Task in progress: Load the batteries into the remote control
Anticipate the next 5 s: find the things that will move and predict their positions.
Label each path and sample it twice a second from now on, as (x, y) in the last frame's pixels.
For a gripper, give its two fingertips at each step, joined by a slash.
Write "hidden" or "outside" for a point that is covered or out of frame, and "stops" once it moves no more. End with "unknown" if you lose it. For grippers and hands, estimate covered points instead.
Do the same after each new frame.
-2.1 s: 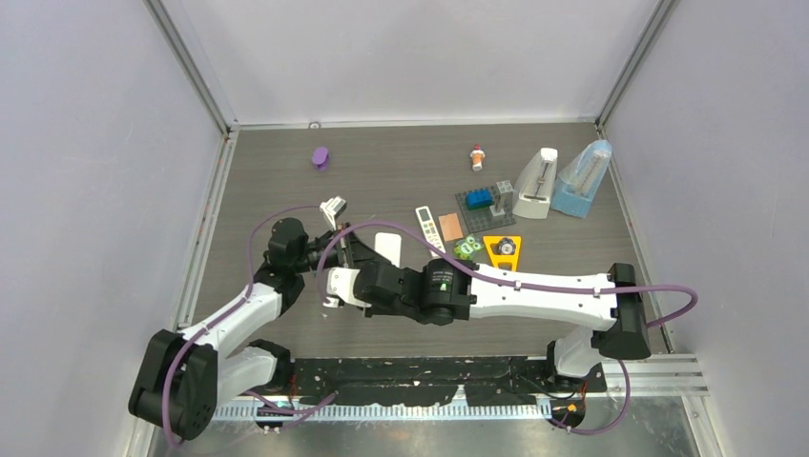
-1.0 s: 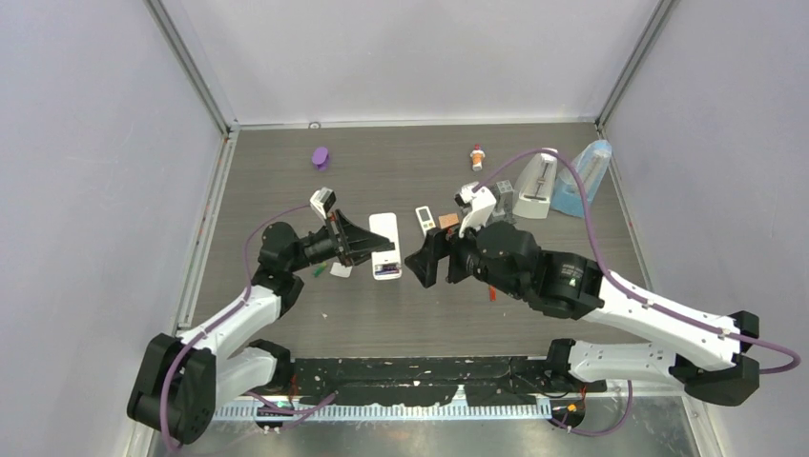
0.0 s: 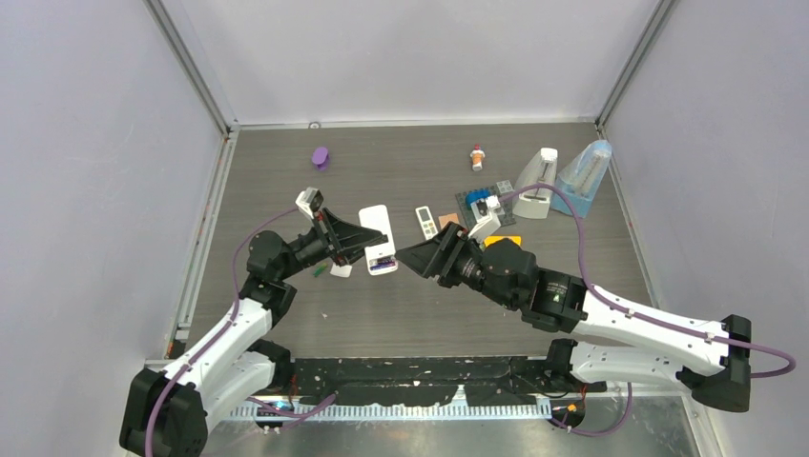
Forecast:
white remote with red button face: (378, 240) (377, 240) (376, 241) (376, 241) (375, 242) (372, 244) (367, 252) (363, 250) (358, 247) (353, 258) (348, 268)
robot's left gripper: (382, 236)/(381, 233) (383, 237)/(381, 234) (383, 237)/(382, 234) (382, 237)/(381, 234) (381, 237)/(380, 234) (378, 238)/(378, 235) (373, 247)/(374, 244) (370, 245)/(369, 242) (365, 240)/(364, 239) (354, 243)/(352, 240) (357, 256)/(357, 255)
robot's right gripper: (397, 253)/(412, 258) (397, 252)/(406, 256) (393, 255)/(401, 258) (390, 255)/(397, 258) (380, 260)/(388, 261) (380, 259)/(411, 259) (364, 261)/(395, 257) (350, 279)/(365, 272) (348, 279)/(350, 278) (354, 291)/(356, 290) (350, 307)/(351, 305)

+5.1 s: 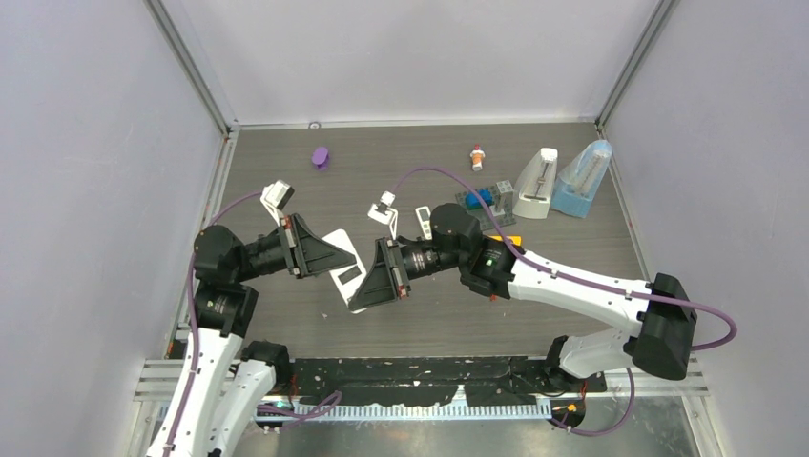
white remote with red button face: (346, 270) (321, 237) (296, 204) (273, 188) (263, 187) (266, 193) (279, 207) (302, 216) (307, 214) (311, 212) (314, 210)
small white battery cover: hidden hidden (340, 269) hidden hidden hidden (341, 220) (338, 201) (336, 202) stops
robot's left gripper: (357, 256)/(356, 255) (327, 224)/(326, 221) (292, 191)/(290, 186) (262, 177)/(261, 172) (256, 183)/(255, 178) (257, 185)/(256, 180) (272, 205)/(271, 199) (298, 209)/(296, 204) (310, 203)/(307, 199) stops
robot's right gripper: (350, 307)/(351, 305) (355, 273)/(365, 265) (353, 253)/(367, 248) (327, 271)/(340, 258) (335, 279)/(342, 271) (340, 274)/(340, 273) (347, 242)/(348, 242) (338, 199)/(338, 200) (336, 189)/(336, 190) (336, 199)/(336, 199) (337, 203)/(337, 205)

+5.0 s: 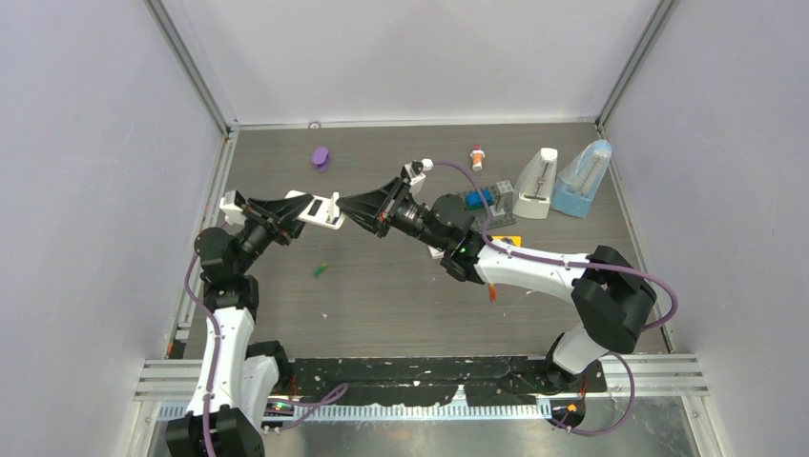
white remote with red button face: (315, 210) (317, 210) (319, 211) (320, 211) (321, 212) (324, 212) (325, 210) (323, 204) (322, 201) (319, 197) (314, 191)
small white battery cover: (334, 207) (337, 212) (339, 215) (341, 216) (344, 217) (347, 218) (350, 217) (349, 213) (350, 212) (348, 209) (343, 202)
robot's left gripper: (313, 200)/(310, 195) (313, 200)/(310, 195) (315, 202)/(312, 197) (316, 202)/(313, 197) (316, 202)/(314, 197) (317, 201)/(315, 196) (317, 199)/(314, 195) (316, 190)/(313, 187) (313, 186)/(311, 183) (313, 182)/(310, 181) (308, 176)/(305, 176)
robot's right gripper: (337, 203)/(337, 205) (343, 206)/(345, 213) (345, 209)/(348, 215) (348, 215)/(350, 218) (350, 219)/(352, 221) (353, 219)/(355, 221) (357, 219)/(358, 221) (356, 214)/(356, 216) (357, 212)/(358, 213) (358, 211)/(358, 212) (350, 202)/(351, 202)

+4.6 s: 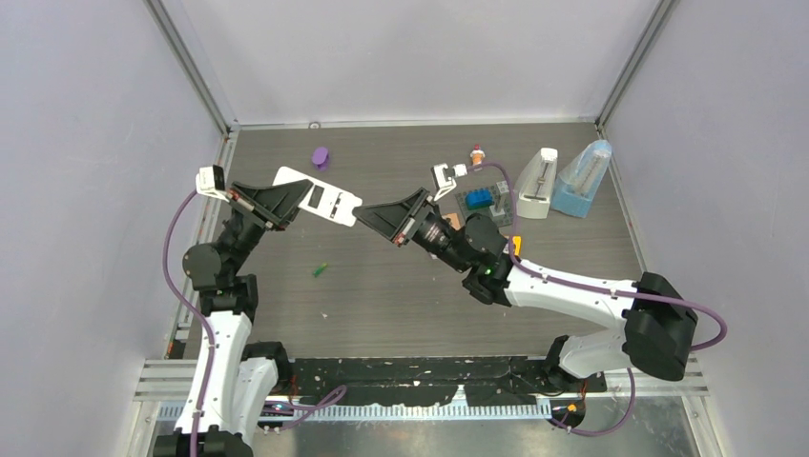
white remote with red button face: (317, 196) (312, 189) (309, 185) (308, 184) (308, 185) (309, 188) (317, 200) (327, 221) (332, 236) (331, 240) (328, 242)
small white battery cover: (346, 208) (341, 200) (338, 194) (336, 192) (336, 193) (336, 196) (341, 212) (348, 238) (350, 257) (349, 262) (345, 264)
robot's left gripper: (311, 181)/(309, 180) (307, 175)/(305, 175) (305, 172)/(303, 171) (303, 170)/(301, 168) (306, 172)/(303, 171) (307, 174)/(305, 172) (313, 184)/(311, 182) (329, 204)/(328, 204) (335, 219)/(335, 220) (336, 225)/(336, 226) (336, 228)/(336, 230)
robot's right gripper: (355, 208)/(356, 209) (349, 200)/(350, 201) (347, 195)/(349, 196) (342, 192)/(345, 193) (335, 194)/(341, 196) (332, 196)/(339, 198) (337, 207)/(354, 209) (370, 245)/(390, 229) (364, 279)/(374, 255) (353, 272)/(360, 254) (348, 270)/(350, 265)

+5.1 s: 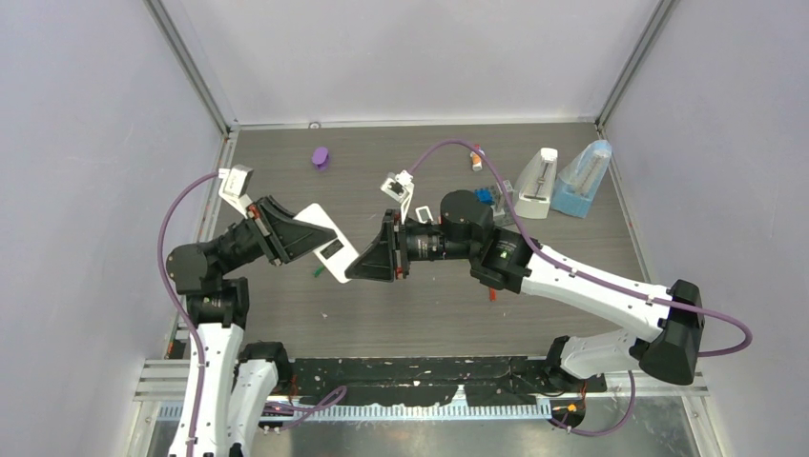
white remote with red button face: (327, 242) (321, 241) (320, 239) (323, 242) (322, 244) (324, 235) hidden hidden hidden hidden (373, 230)
robot's left gripper: (336, 228)/(335, 231) (333, 224)/(333, 226) (332, 221)/(332, 224) (335, 225)/(334, 227) (336, 228)/(335, 230) (338, 225)/(334, 235) (291, 239)/(319, 226) (267, 257)/(302, 241) (267, 259)/(302, 244) stops
robot's right gripper: (348, 269)/(350, 265) (340, 267)/(343, 265) (338, 263)/(347, 259) (339, 264)/(352, 251) (335, 266)/(340, 259) (337, 256)/(340, 253) (375, 235)/(382, 232) (383, 238)/(389, 234) (384, 237)/(389, 233) (368, 250)/(387, 238) (402, 247)/(428, 238)

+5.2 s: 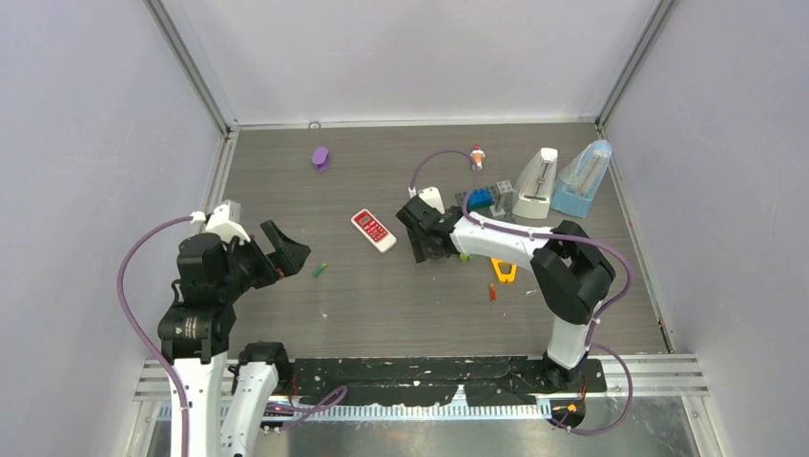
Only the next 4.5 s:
slim white remote with display: hidden (430, 231) (411, 230) (368, 228) (347, 231) (334, 235) (330, 240) (325, 247) (332, 242) (339, 236)
robot's left gripper: (275, 259)/(308, 246) (276, 258)/(309, 245) (290, 251)/(320, 244) (310, 234)/(331, 235) (322, 213)/(328, 217) (333, 215)/(335, 215) (338, 223)/(339, 218) (325, 237)/(330, 227) (322, 240)/(327, 230) (323, 231)/(331, 215)
robot's right gripper: (426, 254)/(452, 246) (427, 252)/(448, 247) (425, 253)/(438, 249) (374, 247)/(381, 246) (360, 245)/(357, 248) (346, 262)/(345, 265) (344, 266)/(345, 268) (328, 263)/(349, 250) (332, 268)/(339, 263) (350, 255)/(356, 252)

